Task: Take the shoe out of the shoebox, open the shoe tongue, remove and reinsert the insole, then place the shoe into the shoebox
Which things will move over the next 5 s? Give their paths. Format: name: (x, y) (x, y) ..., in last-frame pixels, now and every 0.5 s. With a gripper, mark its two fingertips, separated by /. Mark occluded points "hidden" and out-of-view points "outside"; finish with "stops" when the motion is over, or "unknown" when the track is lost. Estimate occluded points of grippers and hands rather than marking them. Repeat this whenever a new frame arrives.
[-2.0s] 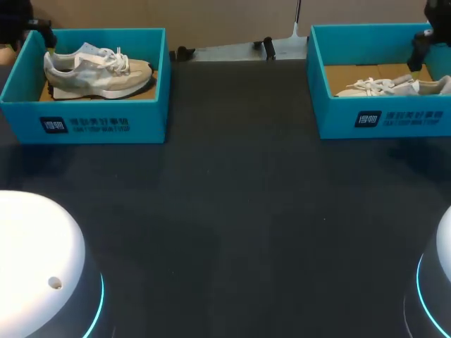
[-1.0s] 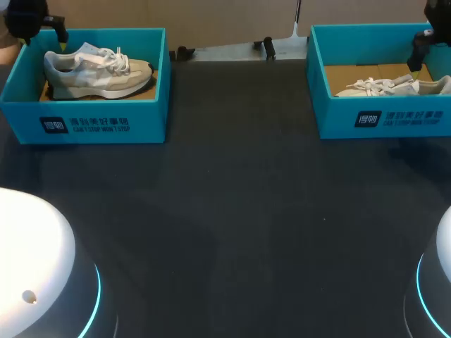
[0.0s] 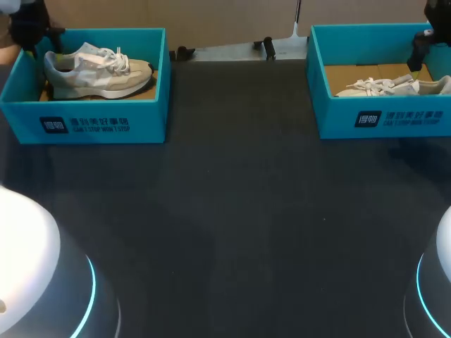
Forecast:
white and beige sneaker: (97, 75) (97, 75) (97, 75) (95, 74) (89, 65) (82, 47) (73, 26) (65, 9) (66, 6) (70, 5) (88, 15)
robot's left gripper: (58, 59)/(37, 58) (57, 66)/(41, 64) (55, 72)/(39, 71) (55, 75)/(43, 74) (47, 73)/(43, 73) (35, 49)/(30, 49) (25, 29)/(20, 29) (14, 15)/(9, 15) (14, 12)/(9, 12) (16, 16)/(10, 16) (29, 27)/(23, 28)

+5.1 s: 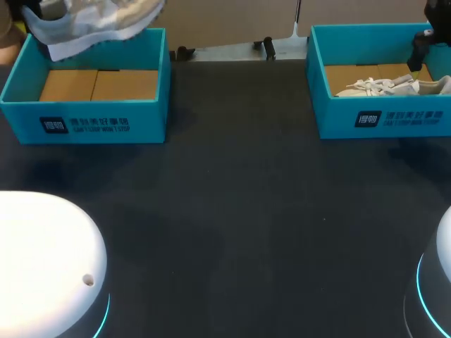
white and beige sneaker: (92, 18) (117, 37) (148, 62) (176, 89) (205, 126) (224, 146) (235, 160) (245, 175) (245, 193) (243, 211) (242, 212)
robot's left gripper: (33, 30)/(26, 31) (52, 49)/(45, 50) (77, 74)/(70, 75) (100, 97)/(93, 97) (126, 132)/(119, 132) (146, 151)/(139, 151) (151, 149)/(145, 149) (171, 175)/(164, 175) (179, 196)/(173, 196) (178, 212)/(172, 212) (189, 213)/(172, 214)

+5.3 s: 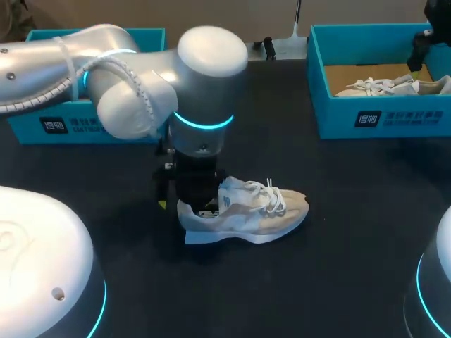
robot's left gripper: (201, 203)/(167, 205) (195, 179)/(157, 192) (164, 168)/(132, 192) (133, 182)/(104, 210) (129, 180)/(103, 213) (118, 179)/(103, 213) (105, 184)/(96, 217) (100, 190)/(94, 223) (100, 189)/(94, 223) (100, 191)/(94, 224) (126, 194)/(121, 225)

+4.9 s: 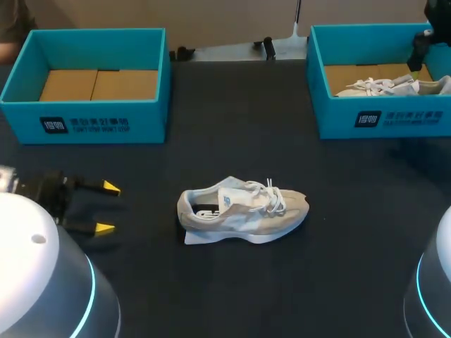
robot's left gripper: (119, 195)/(114, 227) (145, 196)/(142, 227) (161, 206)/(160, 237) (161, 206)/(160, 237) (180, 207)/(178, 239) (194, 207)/(192, 238) (201, 206)/(200, 237) (206, 207)/(204, 234) stops
robot's right gripper: (414, 79)/outside (414, 79)/outside (414, 79)/outside (414, 79)/outside (414, 79)/outside (414, 79)/outside (414, 79)/outside (414, 79)/outside (414, 79)/outside (414, 79)/outside (400, 76)/(437, 69)

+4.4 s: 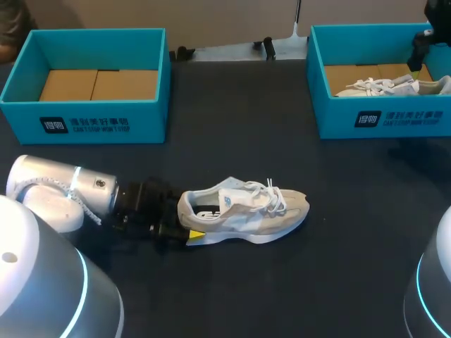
robot's right gripper: (414, 79)/outside (408, 78)/(445, 72) (366, 84)/(405, 76) (326, 113)/(366, 106) (298, 131)/(341, 127) (271, 149)/(313, 144) (258, 153)/(299, 146) (256, 157)/(297, 151) (236, 175)/(278, 171) (221, 190)/(262, 186) (208, 196)/(248, 190)

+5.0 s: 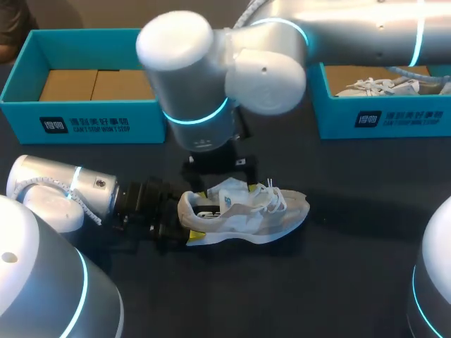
robot's right gripper: (208, 196)/(248, 190) (210, 203)/(248, 197) (214, 210)/(250, 202) (228, 210)/(263, 199) (241, 202)/(258, 196) (257, 194)/(258, 194) (280, 191)/(281, 191) (294, 199)/(295, 199) (296, 203)/(306, 202) (281, 194)/(316, 189) (275, 181)/(312, 174)

